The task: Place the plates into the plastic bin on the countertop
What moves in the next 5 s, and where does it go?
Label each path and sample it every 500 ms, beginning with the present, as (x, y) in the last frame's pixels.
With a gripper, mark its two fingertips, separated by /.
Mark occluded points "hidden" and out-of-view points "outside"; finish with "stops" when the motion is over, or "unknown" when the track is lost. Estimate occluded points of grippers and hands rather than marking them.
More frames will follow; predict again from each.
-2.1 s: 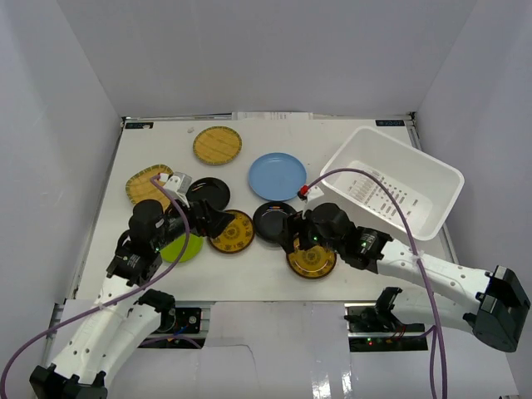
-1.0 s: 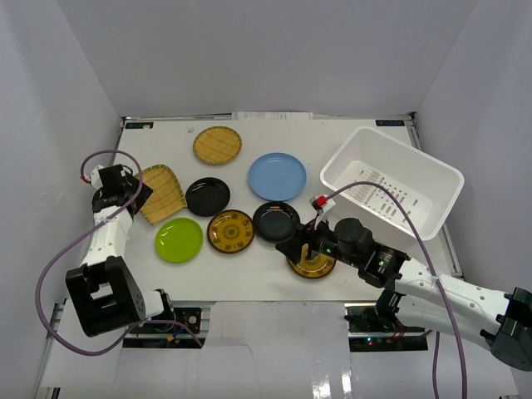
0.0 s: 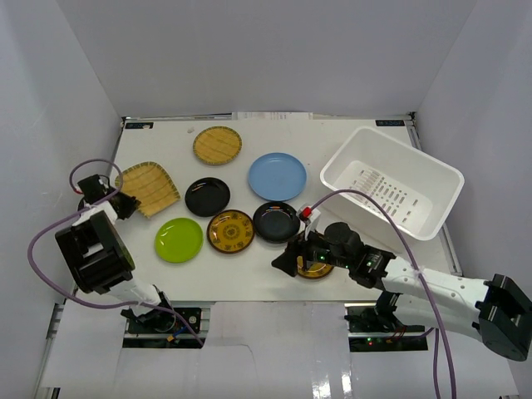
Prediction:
fan-shaped bamboo plate: (148, 188) (173, 169) (227, 197) (272, 185) (365, 146) (385, 177) (377, 188) (372, 192) stops
left gripper: (141, 202)/(137, 206) (163, 181)/(159, 185) (207, 201)/(204, 205) (227, 212)/(222, 213) (243, 230)/(235, 223) (245, 229)/(234, 220) (245, 208)/(222, 188) (232, 177)/(207, 162) (198, 146)/(188, 161) (200, 152)/(195, 161) (203, 147)/(200, 151)
right gripper: (272, 263)/(294, 276) (250, 233)/(273, 245) (251, 200)/(268, 210) (287, 179)/(290, 184) (379, 155)/(381, 164) (393, 190)/(397, 195) (388, 184)/(397, 196) (385, 181)/(396, 197) (366, 184)/(373, 204) (323, 196)/(338, 216) (293, 202)/(309, 220)

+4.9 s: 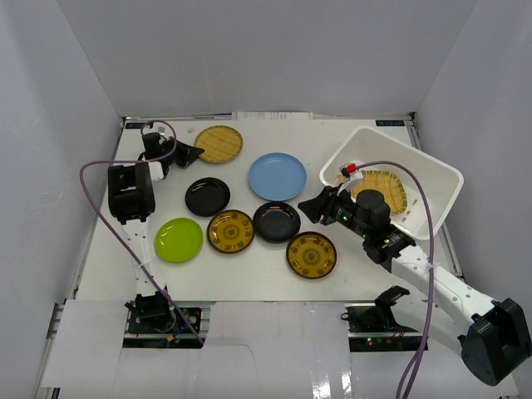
round bamboo plate: (219, 145) (214, 127) (249, 180) (261, 187) (338, 151) (378, 181) (379, 190) (380, 196) stops
left gripper: (205, 150)/(201, 155) (197, 135)/(194, 139) (227, 181)/(224, 185) (231, 196)/(226, 205) (232, 209)/(224, 214) (233, 213)/(224, 215) (240, 202)/(222, 186) (249, 188)/(229, 164) (257, 173)/(250, 159) (258, 172)/(254, 172) (251, 163)/(248, 166)
right gripper: (298, 204)/(314, 223) (271, 193)/(289, 209) (266, 177)/(284, 194) (286, 179)/(290, 183) (361, 151)/(364, 157) (396, 182)/(398, 188) (395, 178)/(403, 194) (380, 180)/(393, 202) (346, 192)/(361, 213) (341, 203)/(357, 223) (341, 206)/(356, 228)

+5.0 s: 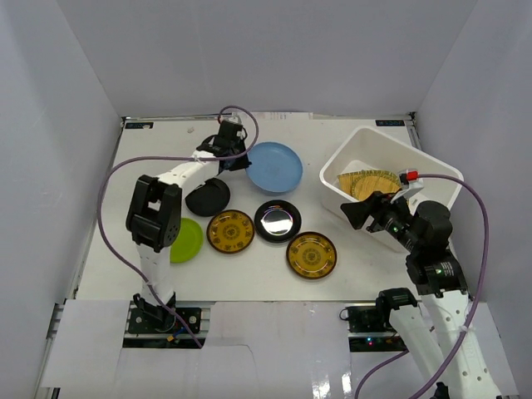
blue plate: (274, 167) (279, 174) (289, 190) (344, 170) (377, 171) (377, 187) (382, 187) stops
yellow patterned plate: (311, 255) (311, 255) (311, 255) (311, 255) (311, 255) (311, 255) (311, 255) (309, 255) (306, 253) (349, 181) (398, 173)
left gripper: (251, 163)/(248, 165) (250, 171)/(247, 175) (260, 185)/(257, 189) (248, 194)/(240, 208) (231, 203)/(222, 224) (228, 223)/(219, 238) (226, 239)/(214, 248) (224, 247)/(211, 236) (250, 222)/(235, 210) (264, 202)/(251, 177) (268, 203)/(253, 207)
right gripper: (341, 206)/(356, 229) (328, 200)/(345, 218) (318, 193)/(325, 201) (362, 172)/(362, 179) (390, 174)/(397, 186) (353, 209)/(367, 224) (326, 248)/(339, 261) (327, 260)/(332, 264) (327, 253)/(331, 257) (370, 190)/(367, 202) (411, 188)/(410, 193)

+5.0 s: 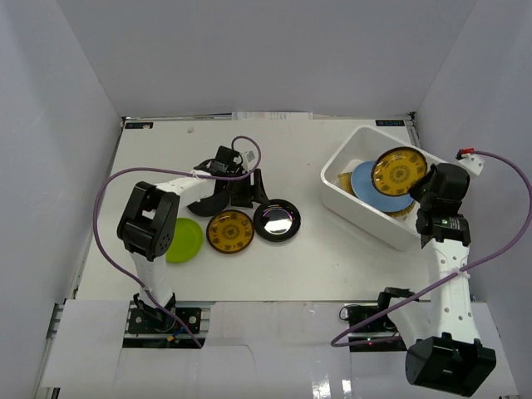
yellow patterned plate: (399, 171) (383, 195) (384, 185) (384, 185) (384, 185) hidden (384, 185) (385, 185) hidden hidden (385, 185)
glossy black plate: (278, 220) (278, 220) (283, 215) (289, 181) (316, 169) (329, 177) (385, 169) (390, 189) (387, 188) (387, 182) (387, 182)
left gripper: (269, 203)/(252, 206) (267, 208)/(261, 213) (264, 208)/(261, 210) (267, 178)/(265, 180) (290, 164)/(288, 168) (287, 174)/(283, 179) (227, 184)/(212, 195) (196, 187)/(181, 201) (190, 189)/(180, 205) (191, 192)/(185, 205) (192, 196)/(189, 204)
right gripper: (412, 186)/(411, 192) (396, 203)/(398, 208) (377, 188)/(394, 212) (331, 207)/(347, 228) (331, 189)/(345, 209) (349, 183)/(353, 190) (397, 184)/(397, 191) (400, 198)/(402, 205) (349, 199)/(360, 215) (290, 216)/(306, 229) (252, 228)/(264, 234)

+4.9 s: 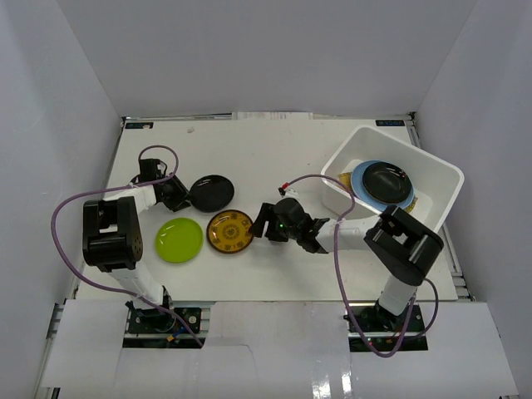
yellow patterned plate: (230, 231) (243, 216) (331, 186) (390, 178) (387, 184) stops
black plate: (211, 193) (212, 191) (212, 189) (217, 183) (270, 159) (335, 151) (359, 166) (374, 181) (386, 185) (390, 180) (390, 180)
left gripper: (192, 196)/(190, 204) (192, 196)/(188, 204) (193, 196)/(190, 201) (198, 191)/(195, 194) (247, 164)/(244, 168) (308, 151)/(305, 155) (322, 163)/(319, 169) (267, 191)/(257, 209) (223, 209)/(209, 237) (191, 190)/(185, 224) (192, 192)/(189, 225)
right gripper: (249, 230)/(263, 237) (265, 214)/(271, 220) (347, 195)/(348, 200) (393, 191)/(400, 202) (396, 166)/(403, 190) (386, 154)/(391, 179) (371, 177)/(375, 184) (382, 187)/(386, 194) (389, 187)/(399, 199) (249, 217)/(264, 230) (204, 234)/(212, 240)

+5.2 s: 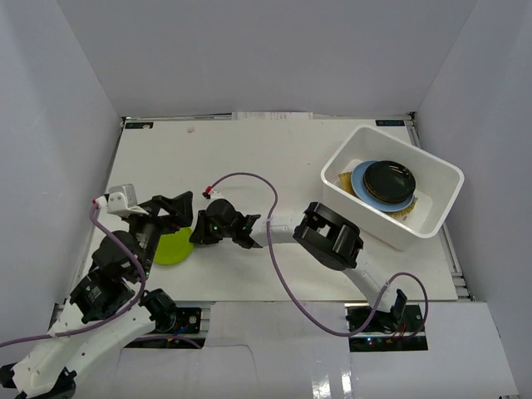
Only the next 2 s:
green plate: (170, 243) (223, 184) (391, 159) (390, 185) (391, 180)
left gripper: (192, 193)/(190, 225) (187, 191)/(186, 224) (213, 194)/(207, 224) (227, 201)/(218, 225) (229, 201)/(219, 225)
right gripper: (190, 239)/(194, 243) (246, 183)/(250, 187) (406, 177)/(400, 188) (397, 198)/(401, 204) (396, 170)/(409, 194)

